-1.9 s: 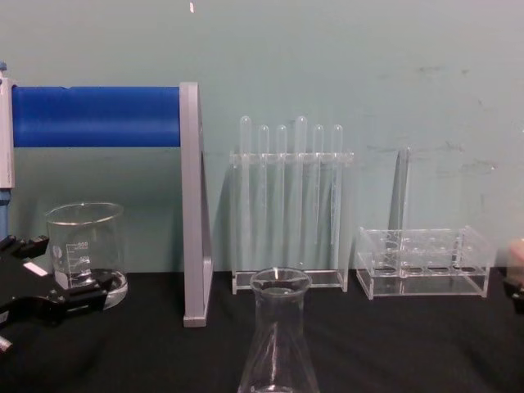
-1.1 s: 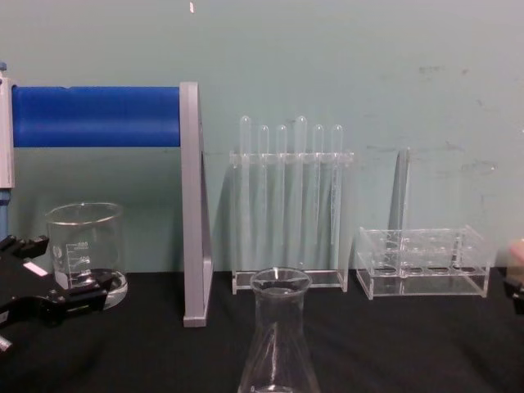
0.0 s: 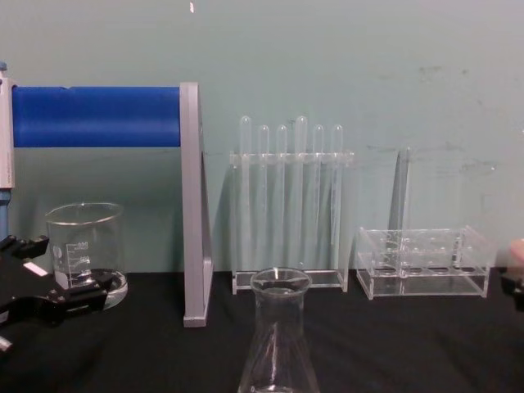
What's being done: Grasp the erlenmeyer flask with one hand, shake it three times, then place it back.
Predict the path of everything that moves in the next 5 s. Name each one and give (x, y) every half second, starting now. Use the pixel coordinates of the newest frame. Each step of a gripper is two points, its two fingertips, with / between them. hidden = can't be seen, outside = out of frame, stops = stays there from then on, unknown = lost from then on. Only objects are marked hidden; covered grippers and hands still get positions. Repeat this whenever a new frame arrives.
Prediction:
robot's right gripper: (508, 278)/outside (502, 273)/outside (473, 312)/(519, 279) (403, 348)/(444, 307) (332, 339)/(374, 295) (282, 333)/(325, 286) (252, 339)/(297, 291) (238, 337)/(284, 291) (232, 326)/(279, 282) (234, 323)/(277, 282) (243, 313)/(268, 290)

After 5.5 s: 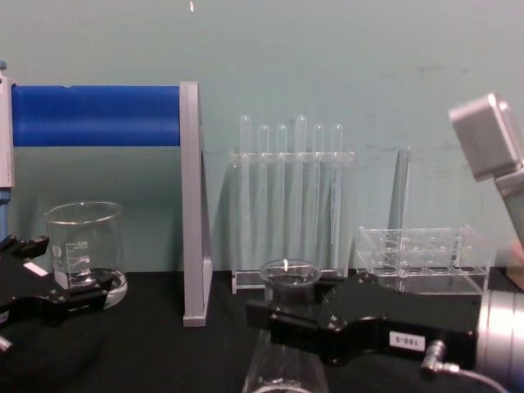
glass erlenmeyer flask: (286, 365) (312, 306) (338, 247) (336, 232) (316, 246) (286, 269) (249, 298) (233, 308) (306, 248) (360, 233) (359, 238)
robot's right gripper: (252, 303)/(273, 284) (269, 233)/(291, 218) (313, 153)/(339, 143) (319, 148)/(346, 139) (305, 163)/(332, 153) (219, 188)/(247, 173) (152, 241)/(180, 213) (184, 228)/(210, 206) (276, 172)/(304, 162) (354, 163)/(383, 158) (380, 164)/(411, 161)

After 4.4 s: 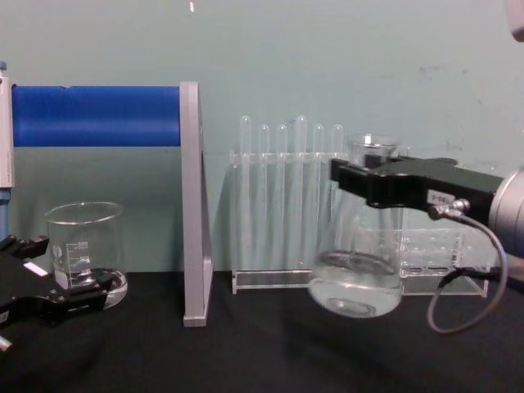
glass erlenmeyer flask: (360, 233) (359, 237) (340, 248) (267, 282) (237, 300) (275, 278) (329, 245) (324, 248) (320, 252) (295, 269) (241, 305)
robot's right gripper: (339, 164)/(368, 159) (383, 161)/(414, 158) (317, 174)/(347, 168) (219, 200)/(249, 185) (182, 215)/(213, 194) (232, 193)/(260, 179) (318, 168)/(345, 161) (362, 160)/(390, 155) (340, 165)/(368, 160) (257, 187)/(286, 178) (199, 217)/(231, 203)

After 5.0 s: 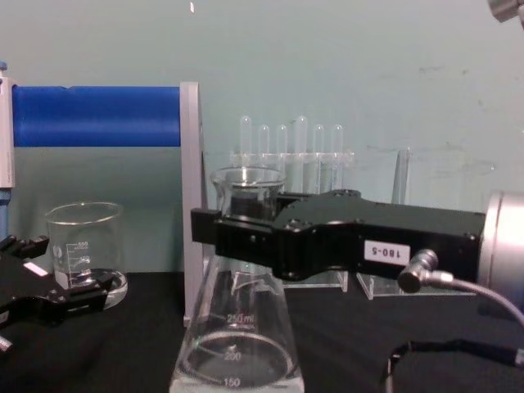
glass erlenmeyer flask: (241, 305) (260, 291) (295, 268) (353, 237) (381, 225) (371, 230) (339, 244) (306, 265) (295, 302) (288, 336) (287, 352)
robot's right gripper: (199, 217)/(231, 203) (202, 214)/(234, 200) (264, 187)/(293, 178) (329, 166)/(356, 159) (372, 157)/(399, 152) (356, 161)/(384, 155) (307, 165)/(335, 158) (273, 184)/(301, 175) (261, 228)/(288, 215) (255, 264)/(281, 250) (254, 287)/(280, 272)

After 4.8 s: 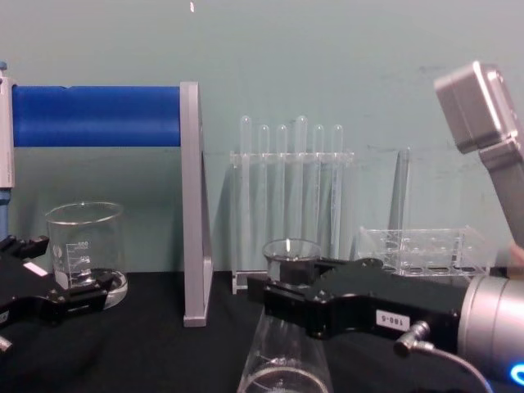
glass erlenmeyer flask: (287, 349) (288, 356) (290, 364) (287, 366) stops
robot's right gripper: (254, 279)/(281, 264) (254, 295)/(281, 280) (255, 301)/(282, 286) (256, 301)/(282, 286) (242, 309)/(294, 279) (244, 314)/(301, 280) (292, 338)/(340, 292) (367, 277)/(418, 242) (389, 245)/(454, 227) (388, 264)/(453, 246) (388, 266)/(453, 248)

